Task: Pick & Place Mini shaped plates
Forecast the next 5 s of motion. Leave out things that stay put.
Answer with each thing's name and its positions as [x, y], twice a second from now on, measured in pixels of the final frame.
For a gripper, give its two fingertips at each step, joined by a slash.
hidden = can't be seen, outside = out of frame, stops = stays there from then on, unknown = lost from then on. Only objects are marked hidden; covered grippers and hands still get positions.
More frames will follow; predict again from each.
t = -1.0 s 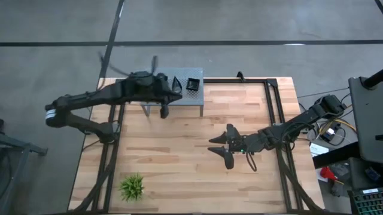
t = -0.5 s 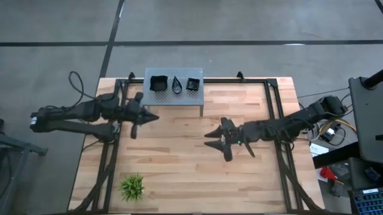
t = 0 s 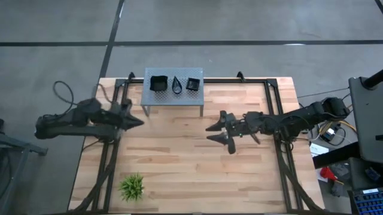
robot's left gripper: [146, 125]/[146, 125] [144, 120]/[144, 121] [145, 118]/[145, 118] [151, 121]/[151, 121] [152, 123]/[152, 123] stops
robot's right gripper: [205, 137]/[204, 130] [225, 133]/[224, 126] [240, 132]/[238, 125] stops

